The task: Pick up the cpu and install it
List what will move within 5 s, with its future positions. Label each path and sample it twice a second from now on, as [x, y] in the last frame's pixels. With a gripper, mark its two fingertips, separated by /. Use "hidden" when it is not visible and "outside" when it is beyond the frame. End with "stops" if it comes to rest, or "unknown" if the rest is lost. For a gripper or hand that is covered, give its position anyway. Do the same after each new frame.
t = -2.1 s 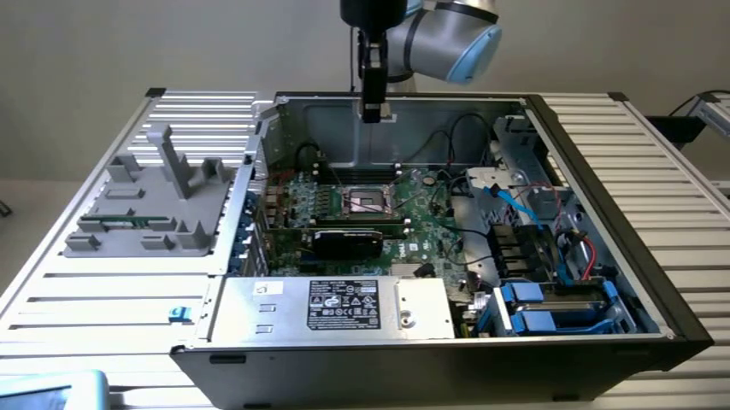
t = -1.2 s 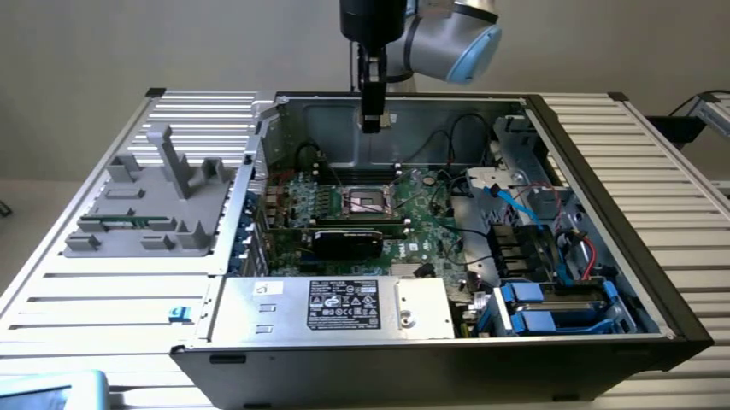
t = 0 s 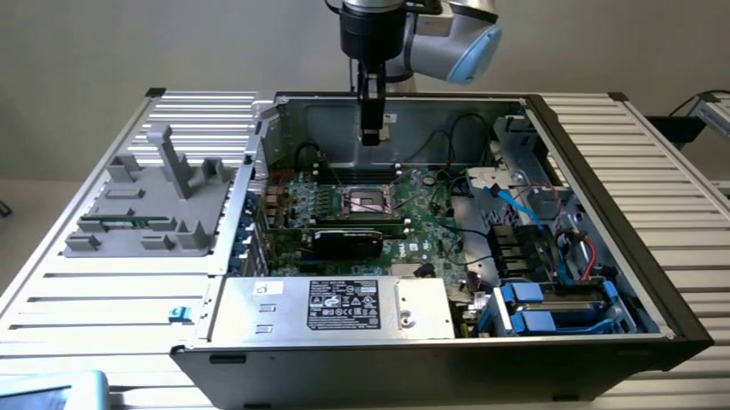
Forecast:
silver CPU chip: [373, 133] [372, 140] [372, 146] [372, 151] [372, 157] [372, 163] [371, 165] [371, 168] [371, 170] stops
gripper: [371, 144]/[370, 124] [370, 150]/[370, 130] [370, 155]/[370, 135] [370, 161]/[370, 141] [369, 167]/[370, 147] [369, 174]/[370, 153] [369, 178]/[370, 157] [369, 178]/[370, 157] [370, 179]/[371, 158] [370, 183]/[370, 162] [370, 187]/[370, 166]

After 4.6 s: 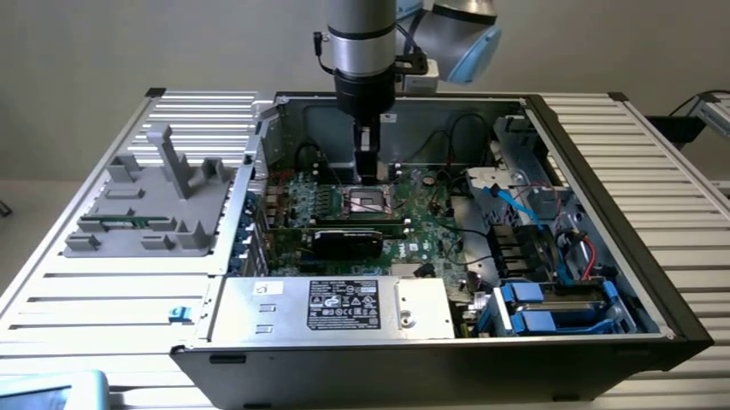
silver CPU chip: [371, 173] [370, 176] [370, 180] [370, 183] [370, 187] [370, 190] [369, 191] [368, 193] stops
gripper: [370, 184]/[370, 163] [370, 187]/[370, 166] [370, 187]/[369, 167] [370, 191]/[369, 170] [369, 195]/[369, 174] [369, 198]/[368, 177] [368, 200]/[367, 179] [367, 201]/[366, 180] [366, 204]/[365, 183] stops

